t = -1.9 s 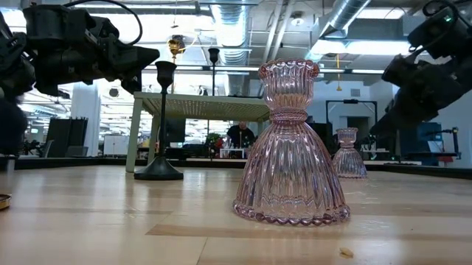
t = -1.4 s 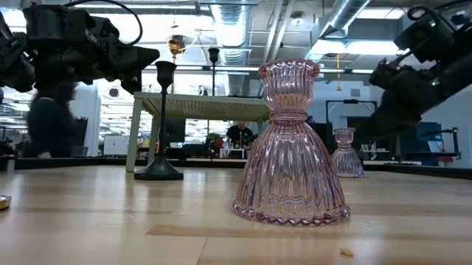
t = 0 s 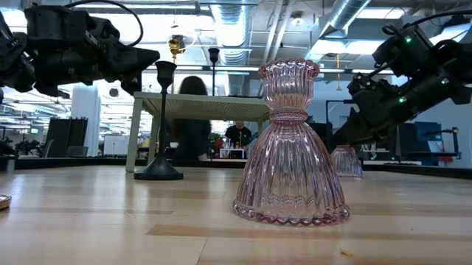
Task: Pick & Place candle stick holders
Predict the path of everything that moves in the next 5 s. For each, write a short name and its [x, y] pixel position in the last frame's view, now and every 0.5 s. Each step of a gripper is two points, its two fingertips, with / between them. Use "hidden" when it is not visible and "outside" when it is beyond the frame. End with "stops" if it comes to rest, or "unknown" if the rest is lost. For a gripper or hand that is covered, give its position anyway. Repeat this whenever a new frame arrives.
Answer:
pink glass candle holder: [344, 153] [338, 143] [322, 117] [306, 90] [290, 71] [274, 79] [257, 87] [250, 89] stops
robot's left gripper: [158, 56]/[158, 55] [159, 58]/[158, 57] [159, 58]/[158, 57] [159, 58]/[158, 57] [159, 58]/[158, 58] [159, 59]/[158, 59] [159, 61]/[158, 60] [159, 61]/[158, 61] [159, 63]/[159, 62] [159, 64]/[159, 64] [156, 71]/[156, 71]
robot's right gripper: [326, 144]/[330, 147] [319, 132]/[322, 134] [307, 90]/[310, 94] [294, 52]/[297, 57] [276, 55]/[279, 59] [245, 63]/[248, 67] [239, 85]/[243, 87] [239, 87]/[244, 90] [246, 79]/[252, 83] [278, 49]/[280, 55] [295, 39]/[295, 39]

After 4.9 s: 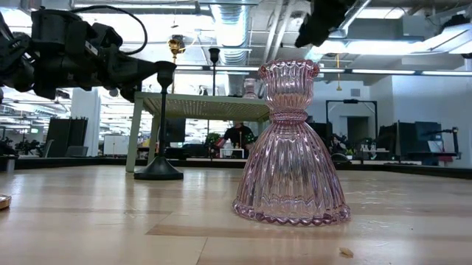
gold candlestick holder: [0, 129] [0, 129] [0, 129] [0, 129] [0, 129] [0, 129] [0, 129] [0, 129] [0, 129] [0, 129] [5, 117]
robot's left gripper: [158, 68]/[158, 68] [151, 68]/[151, 68] [136, 42]/[136, 42] [119, 45]/[119, 45] [53, 25]/[53, 25] [40, 22]/[38, 21] outside outside outside outside outside
robot's right gripper: [298, 43]/[296, 45] [293, 56]/[293, 56] [297, 60]/[297, 60] [303, 73]/[303, 73] [296, 60]/[296, 60] [294, 56]/[294, 56] [288, 51]/[288, 51] [276, 86]/[276, 86] [273, 69]/[273, 69] [290, 27]/[290, 27] [298, 30]/[298, 30]

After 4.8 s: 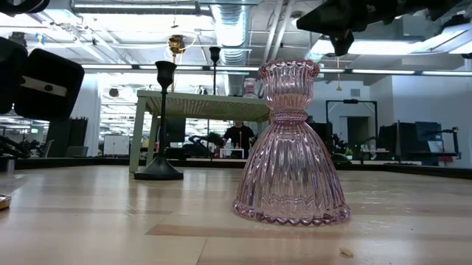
gold candlestick holder: [0, 129] [12, 100] [25, 72] [100, 16] [145, 17] [172, 32] [185, 55] [192, 69] stops
robot's left gripper: outside outside [7, 43]/[1, 40] [113, 2]/[112, 1] [157, 4]/[157, 3] [183, 48]/[183, 48] [199, 75]/[199, 74] [197, 80]/[197, 80] [195, 81]/[198, 81] [197, 70]/[200, 69] [195, 71]/[199, 70]
robot's right gripper: [296, 26]/[296, 26] [299, 31]/[299, 31] [302, 42]/[302, 42] [306, 36]/[306, 36] [318, 53]/[318, 53] [318, 54]/[318, 54] [318, 54]/[318, 54] [318, 54]/[318, 54] [318, 55]/[318, 55] stops

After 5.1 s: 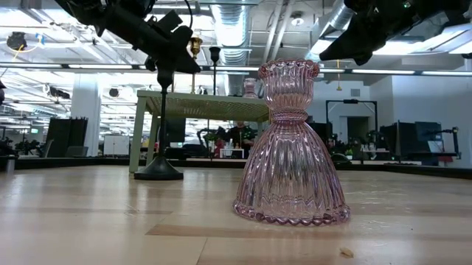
gold candlestick holder: hidden hidden hidden hidden hidden hidden hidden [261, 78] [241, 27] [236, 16] [232, 10]
robot's left gripper: [195, 71]/[199, 70] [184, 58]/[189, 55] [168, 12]/[164, 4] outside outside outside outside outside outside outside outside
robot's right gripper: [320, 58]/[320, 58] [320, 58]/[320, 58] [326, 59]/[326, 59] [305, 89]/[305, 89] [282, 149]/[282, 150] [262, 144]/[265, 146] [261, 142]/[262, 142] [250, 89]/[250, 89] [230, 27]/[230, 27] [228, 23]/[228, 23] [226, 16]/[226, 16]

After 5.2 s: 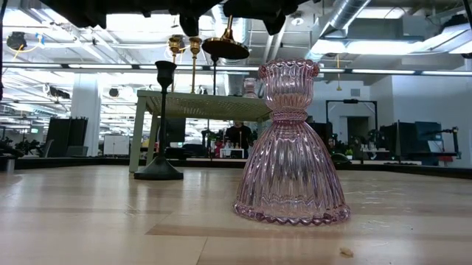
gold candlestick holder: [232, 9] [237, 13] [234, 14] [231, 15] [228, 13] [226, 10] [223, 5] [223, 6] [225, 11] [209, 11] [186, 14]
robot's right gripper: [225, 16]/[225, 16] [231, 23]/[231, 23] [232, 23]/[232, 23] [222, 19]/[222, 19] [222, 14]/[222, 14] [221, 13]/[221, 13] [218, 9]/[218, 9] [217, 9]/[217, 9] [219, 12]/[218, 12] [227, 12]/[227, 15] [259, 16]/[259, 16]

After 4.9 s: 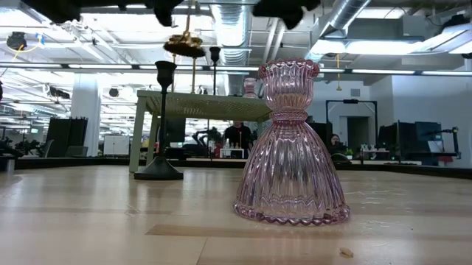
gold candlestick holder: [189, 10] [176, 28] [174, 49] [170, 60] stops
robot's left gripper: outside [192, 11]/[193, 10] [190, 38]/[191, 37] [182, 52]/[184, 51] [180, 57]/[182, 56] [179, 59]/[185, 54] [171, 54]/[178, 49] [163, 50]/[167, 44] [149, 42]/[146, 36] [123, 69]/[117, 67] [140, 98]/[138, 99]
robot's right gripper: [253, 11]/[253, 13] [277, 27]/[277, 27] [297, 31]/[297, 31] [298, 29]/[298, 29] [298, 29]/[298, 29] [297, 29]/[297, 29] [297, 29]/[297, 29] [297, 29]/[297, 29] [297, 29]/[297, 29] [293, 23]/[293, 23] [293, 24]/[293, 24]

